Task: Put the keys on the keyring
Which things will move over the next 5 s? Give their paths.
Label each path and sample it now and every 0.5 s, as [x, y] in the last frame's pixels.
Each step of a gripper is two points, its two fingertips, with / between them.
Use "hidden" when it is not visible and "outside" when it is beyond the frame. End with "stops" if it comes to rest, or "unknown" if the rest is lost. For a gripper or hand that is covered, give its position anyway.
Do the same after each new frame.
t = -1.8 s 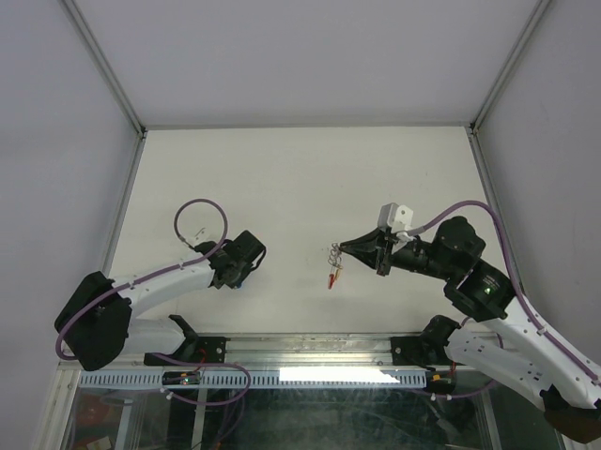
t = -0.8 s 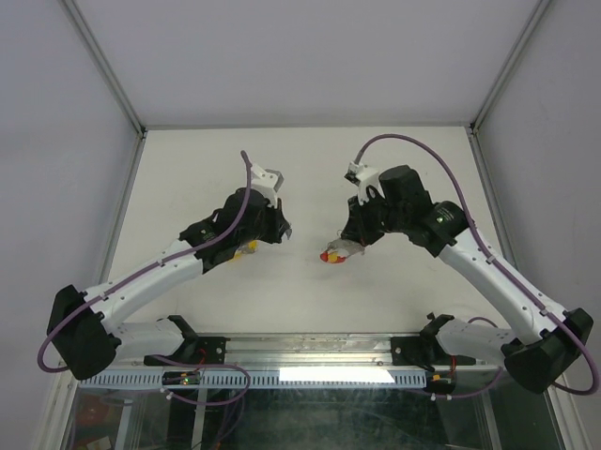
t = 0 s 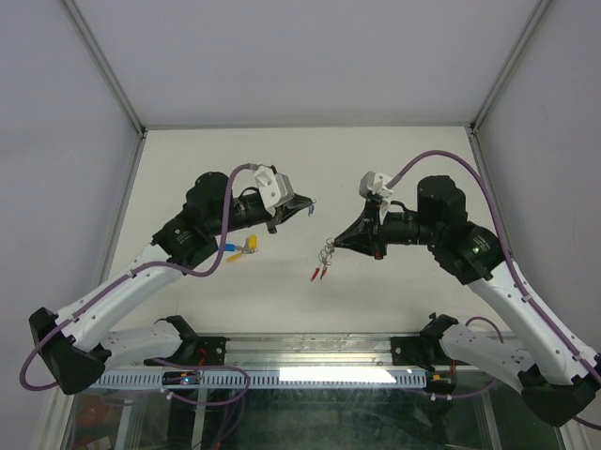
large keyring with red grip: [324, 259] [331, 264] [331, 258] [326, 253] [322, 248] [324, 243] [325, 238] [328, 237] [326, 234] stops
key with blue tag: [311, 208] [318, 223] [320, 227] [320, 226] [320, 226] [320, 226] [320, 227] [321, 227] [321, 226] stops
robot's left gripper: [312, 201]/[312, 202] [318, 212]/[318, 213] [319, 216]/[319, 217] [319, 215]/[319, 216] [319, 215]/[319, 217] [319, 217]/[319, 218] [319, 217]/[319, 218] [319, 217]/[319, 218] [319, 217]/[319, 218] [320, 216]/[320, 217] [319, 210]/[319, 221]
robot's right gripper: [334, 242]/[334, 242] [331, 243]/[331, 243] [328, 237]/[328, 237] [328, 229]/[328, 229] [328, 224]/[328, 224] [328, 219]/[328, 219] [331, 214]/[331, 214] [331, 212]/[331, 212] [331, 209]/[331, 209] [329, 204]/[329, 204] [331, 199]/[331, 199]

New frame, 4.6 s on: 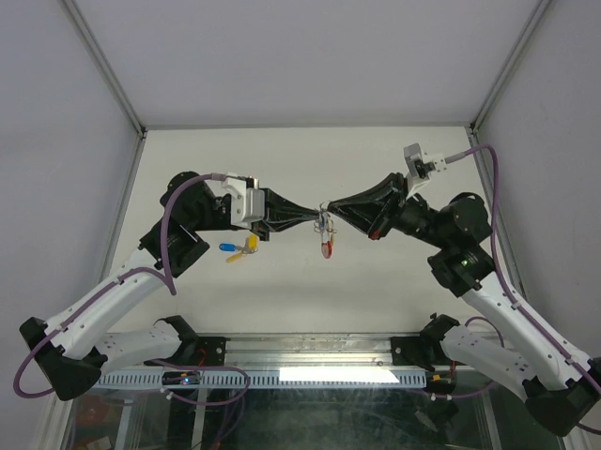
large keyring with red grip: [325, 230] [326, 231] [328, 233] [329, 235] [330, 237] [332, 239] [333, 244] [329, 251] stops
key with blue tag: [322, 222] [324, 223] [327, 224] [329, 225] [330, 228] [332, 230] [331, 236] [329, 243] stops
robot's left gripper: [320, 215]/[320, 216] [317, 208]/[318, 220] [320, 203]/[320, 215] [326, 205]/[326, 213] [329, 210]/[329, 212] [332, 214]/[332, 216] [332, 218]/[332, 219] [327, 231]/[327, 232] stops
robot's right gripper: [329, 203]/[329, 203] [332, 203]/[332, 203] [334, 209]/[334, 209] [334, 209]/[334, 209] [334, 210]/[334, 210] [339, 216]/[340, 211] [346, 227]/[346, 220] [338, 238]/[338, 233] [332, 239]/[332, 233] [330, 238]/[330, 235] [336, 235]/[336, 227]

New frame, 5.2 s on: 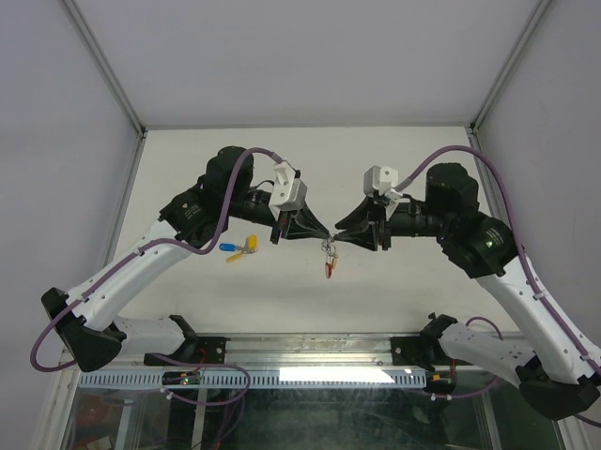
large keyring with red grip: [330, 255] [328, 256] [327, 255] [331, 253] [335, 250] [333, 249] [333, 249] [331, 248] [330, 242] [331, 238] [332, 237]
key with blue tag: [330, 247] [329, 247] [329, 246] [331, 243] [333, 239] [332, 238] [332, 237] [332, 235] [332, 232] stops
robot's left gripper: [329, 235]/[329, 236] [329, 236]/[329, 237] [331, 230]/[329, 237] [329, 226]/[328, 235] [329, 229]/[328, 235] [331, 225]/[329, 234] [331, 228]/[331, 230] [329, 229]/[329, 230] [330, 226]/[330, 227] [330, 224]/[330, 228] [326, 217]/[326, 226]
robot's right gripper: [334, 235]/[335, 227] [329, 238]/[329, 238] [330, 234]/[330, 234] [334, 233]/[334, 233] [338, 229]/[338, 229] [336, 229]/[336, 229] [336, 227]/[336, 227] [336, 224]/[336, 224] [334, 217]/[334, 217] [335, 213]/[335, 213] [337, 213]/[337, 213]

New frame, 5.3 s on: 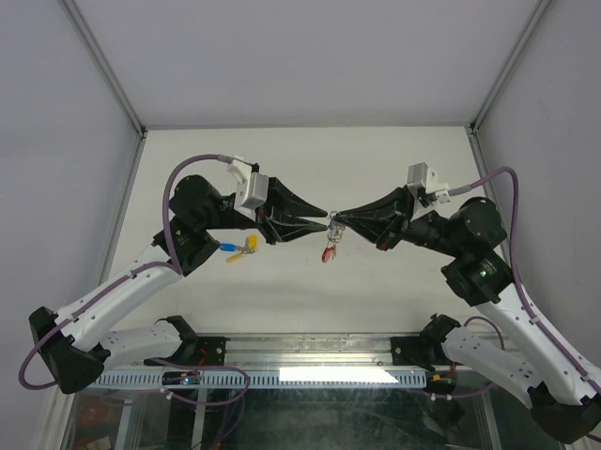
large keyring with red grip: [332, 236] [332, 239] [333, 238] [333, 236] [331, 242] [331, 245] [327, 256] [326, 264] [326, 263] [329, 261] [334, 259]
key with blue tag: [334, 228] [334, 230] [335, 230] [335, 229] [333, 233] [331, 238] [329, 248] [327, 256] [326, 257] [329, 253] [333, 248]
robot's left gripper: [328, 215]/[328, 225] [331, 209]/[330, 220] [333, 212]/[333, 219] [334, 216]/[334, 217] [334, 221]/[334, 222] [333, 225]/[333, 226] [329, 239]/[329, 240] [325, 246]/[325, 247] [326, 246]/[326, 247] [328, 240]/[327, 248] [325, 225]/[325, 239]
robot's right gripper: [336, 214]/[336, 214] [335, 217]/[335, 217] [335, 215]/[335, 215] [334, 213]/[334, 213] [336, 220]/[337, 214] [339, 229]/[341, 221] [337, 238]/[338, 230] [331, 248]/[332, 240] [326, 247]/[326, 243] [329, 243]/[329, 243] [338, 236]/[338, 236]

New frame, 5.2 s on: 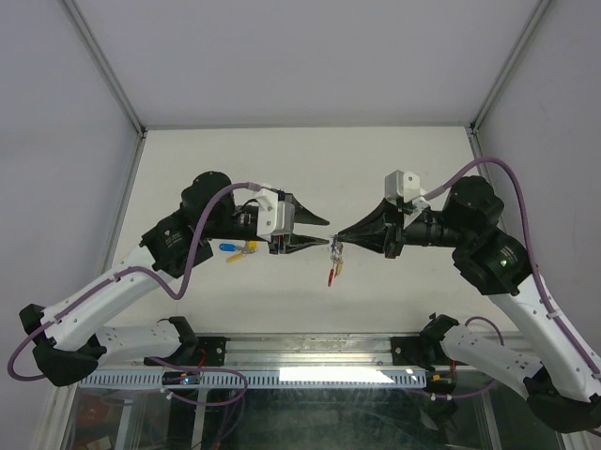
large keyring with red grip: [335, 259] [336, 257] [340, 257] [342, 251] [343, 246] [345, 241] [346, 237] [348, 234] [352, 239] [359, 257] [338, 253]
key with blue tag: [334, 247] [336, 247] [337, 247] [339, 243] [341, 239] [344, 235] [347, 231] [350, 228] [355, 235] [357, 254] [324, 250]
robot's left gripper: [330, 225]/[330, 240] [335, 238]/[334, 242] [335, 239]/[335, 240] [338, 236]/[338, 237] [341, 233]/[341, 234] [338, 228]/[338, 229] [336, 222]/[336, 230] [331, 205]/[333, 217] [290, 170]/[304, 183] [260, 175]/[283, 185] [250, 179]/[275, 188]
robot's right gripper: [338, 235]/[338, 235] [338, 236]/[338, 236] [340, 234]/[340, 234] [340, 224]/[340, 224] [341, 217]/[341, 217] [343, 218]/[343, 218] [345, 216]/[345, 216] [349, 205]/[349, 205] [358, 218]/[358, 218] [356, 236]/[356, 236] [316, 227]/[317, 226]

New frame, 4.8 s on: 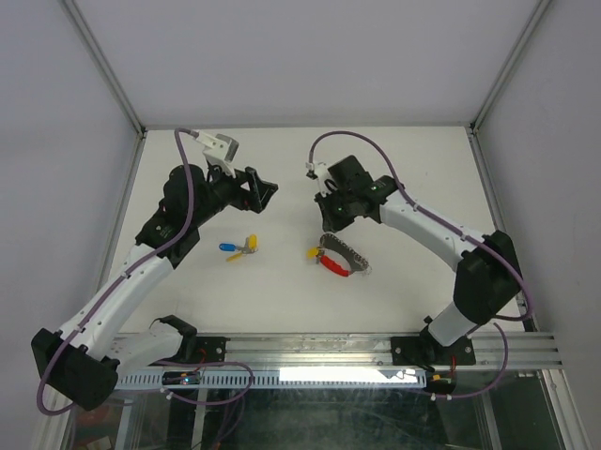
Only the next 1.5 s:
robot's left gripper: [252, 175]/[276, 185] [240, 183]/[267, 189] [216, 195]/[247, 187] [207, 198]/[239, 189]
robot's right gripper: [325, 228]/[325, 228] [317, 216]/[330, 212] [350, 186]/[378, 182] [381, 206]/[412, 203]

